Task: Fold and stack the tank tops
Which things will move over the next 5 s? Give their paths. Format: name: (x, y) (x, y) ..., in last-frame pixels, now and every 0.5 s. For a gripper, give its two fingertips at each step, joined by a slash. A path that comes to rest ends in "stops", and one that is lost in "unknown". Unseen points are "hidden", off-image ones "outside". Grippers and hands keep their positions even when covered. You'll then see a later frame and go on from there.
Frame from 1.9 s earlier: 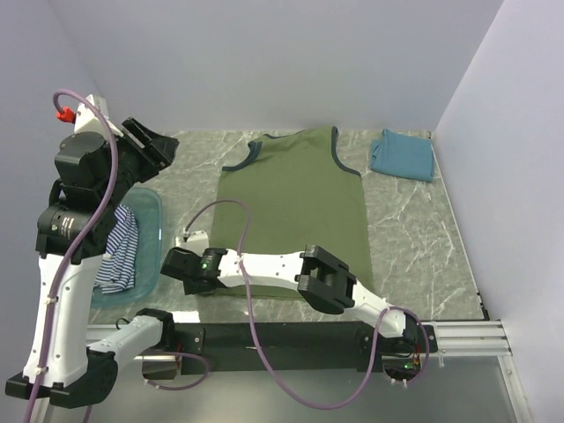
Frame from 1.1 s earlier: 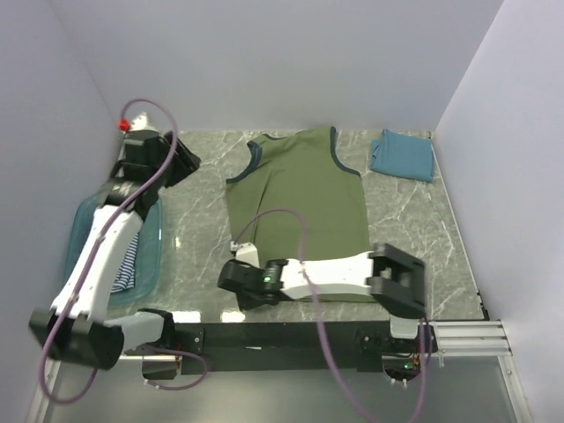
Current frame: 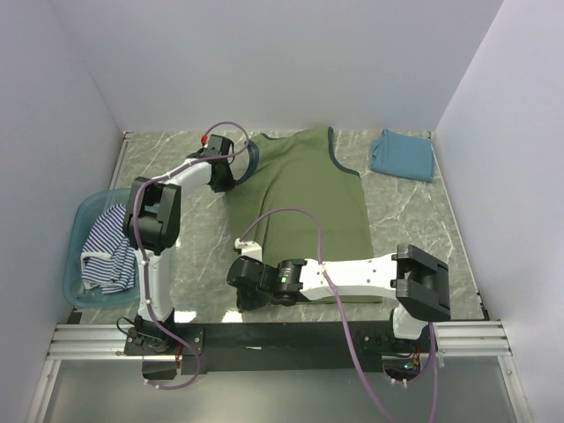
olive green tank top with navy trim: (302, 216) (287, 217) (285, 218) (293, 218) (297, 219) (298, 219) (297, 219) (290, 223) (278, 227) stops
robot's left gripper: (226, 190)/(230, 189) (214, 173)/(214, 173) (208, 167)/(208, 167) (239, 159)/(239, 159) (262, 167)/(262, 167) (263, 167)/(277, 164) (253, 166)/(256, 165) (245, 185)/(245, 185) (229, 187)/(235, 185) (237, 159)/(253, 154) (271, 208)/(283, 206)
robot's right gripper: (239, 304)/(239, 304) (209, 304)/(209, 304) (214, 298)/(214, 298) (249, 292)/(249, 292) (277, 301)/(277, 301) (279, 301)/(291, 303) (262, 288)/(275, 288) (238, 299)/(250, 295) (205, 317)/(218, 311) (261, 243)/(279, 243) (331, 197)/(342, 201)

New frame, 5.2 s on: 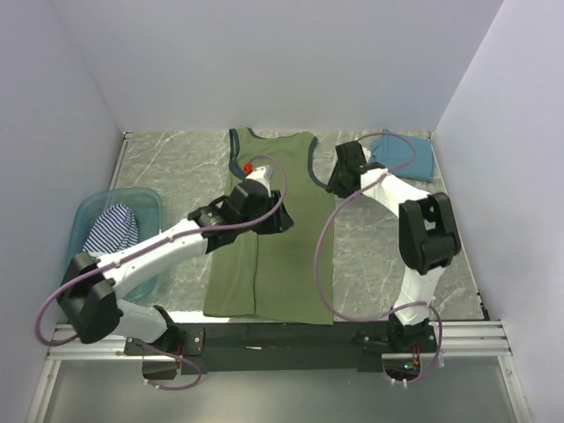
robot's left gripper: (281, 223)/(292, 222) (299, 269)/(309, 270) (318, 303)/(328, 306) (330, 317)/(340, 321) (333, 319)/(334, 319) (334, 319)/(334, 319) (305, 311)/(305, 311) (267, 312)/(267, 312) (256, 315)/(256, 315) (241, 306)/(255, 302) (211, 291)/(227, 281)
robot's right gripper: (329, 191)/(338, 195) (331, 194)/(336, 196) (339, 198)/(339, 198) (338, 198)/(338, 198) (340, 197)/(340, 197) (346, 196)/(346, 196) (332, 187)/(332, 187) (290, 182)/(290, 182) (281, 184)/(281, 184) (277, 183)/(290, 185) (295, 274)/(307, 275)

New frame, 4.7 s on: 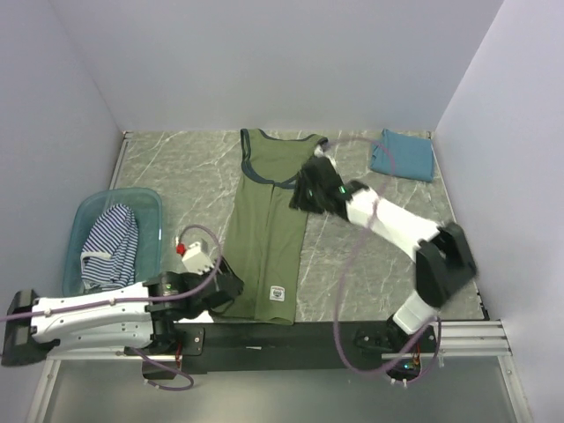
olive green tank top with navy trim: (271, 226) (271, 226) (271, 226) (271, 226) (274, 228) (278, 233) (278, 212) (278, 200) stops
robot's left gripper: (223, 291)/(242, 282) (205, 300)/(224, 288) (204, 306)/(223, 293) (204, 311)/(220, 301) (229, 304)/(229, 304) (237, 316)/(237, 316) (238, 254)/(238, 254) (239, 199)/(244, 196) (226, 197)/(242, 188) (224, 228)/(237, 220) (226, 228)/(238, 220)
robot's right gripper: (290, 206)/(303, 208) (291, 306)/(304, 306) (286, 320)/(299, 321) (284, 320)/(288, 320) (304, 316)/(304, 316) (307, 326)/(307, 326) (305, 274)/(305, 274) (301, 208)/(307, 209) (306, 214)/(321, 217) (303, 236)/(309, 237) (305, 243)/(314, 244)

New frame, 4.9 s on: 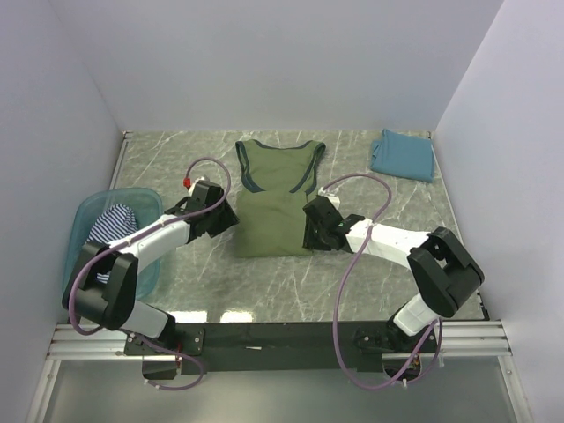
olive green tank top with navy trim: (278, 198) (278, 198) (284, 206) (287, 211) (287, 211) (287, 211) (291, 220) (293, 225) stops
robot's left gripper: (226, 228)/(238, 220) (228, 228)/(239, 221) (229, 231)/(240, 225) (238, 247)/(248, 242) (257, 250)/(260, 248) (258, 257)/(260, 255) (254, 269)/(255, 268) (244, 282)/(250, 279) (226, 175)/(233, 168) (240, 164)/(245, 160) (259, 168)/(261, 166)
robot's right gripper: (305, 243)/(314, 244) (305, 242)/(309, 243) (323, 260)/(323, 260) (325, 255)/(334, 257) (282, 219)/(286, 220) (305, 215)/(307, 216) (319, 227)/(319, 228) (327, 246)/(331, 247) (289, 168)/(293, 169) (269, 166)/(270, 167) (265, 164)/(265, 164)

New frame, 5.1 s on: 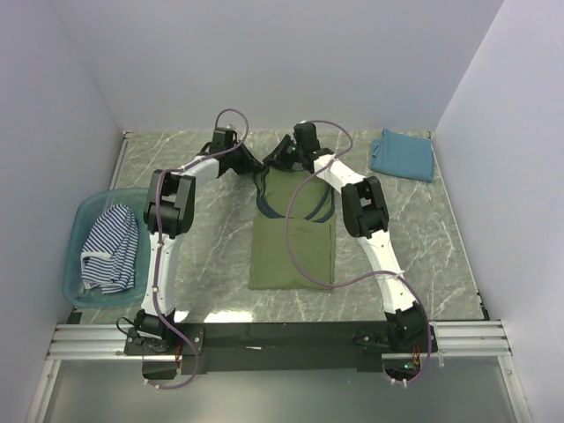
robot's left gripper: (261, 168)/(262, 166) (265, 153)/(266, 152) (244, 164)/(245, 163) (248, 164)/(249, 164) (260, 170)/(260, 170) (268, 162)/(268, 162) (266, 162)/(267, 162) (267, 163)/(271, 159) (276, 157)/(280, 154) (282, 158)/(286, 156) (290, 167)/(294, 164)
robot's right gripper: (264, 162)/(264, 162) (266, 148)/(271, 153) (267, 147)/(273, 150) (270, 168)/(270, 168) (264, 169)/(264, 169) (263, 155)/(263, 155) (273, 155)/(278, 161) (313, 129)/(322, 135) (342, 169)/(353, 176) (344, 171)/(344, 171) (340, 149)/(340, 149)

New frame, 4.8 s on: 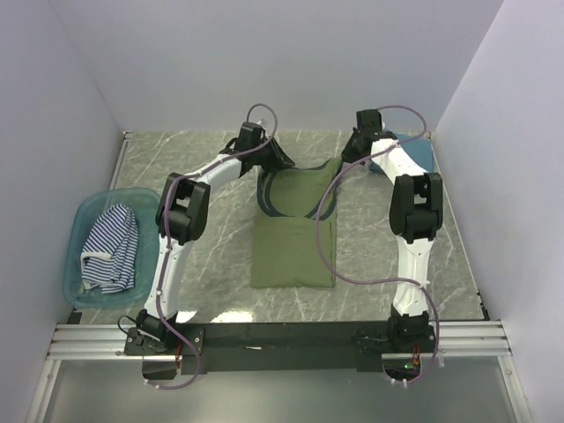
olive green tank top with navy trim: (295, 224) (298, 220) (298, 220) (298, 220) (298, 219) (298, 219) (298, 219) (298, 219) (298, 219) (293, 229) (288, 236)
robot's left gripper: (290, 166)/(293, 164) (295, 166)/(298, 163) (297, 169)/(299, 168) (293, 181)/(296, 178) (288, 169)/(294, 165) (265, 217)/(275, 212) (248, 275)/(261, 269) (251, 283)/(263, 275) (262, 277)/(267, 273) (260, 281)/(260, 281) (256, 297)/(256, 297)
robot's right gripper: (343, 160)/(343, 160) (330, 161)/(331, 161) (321, 162)/(321, 162) (313, 158)/(317, 161) (306, 148)/(319, 156) (325, 173)/(339, 181) (339, 262)/(353, 269) (336, 269)/(349, 277) (334, 271)/(338, 274) (337, 273)/(337, 273) (335, 279)/(335, 279)

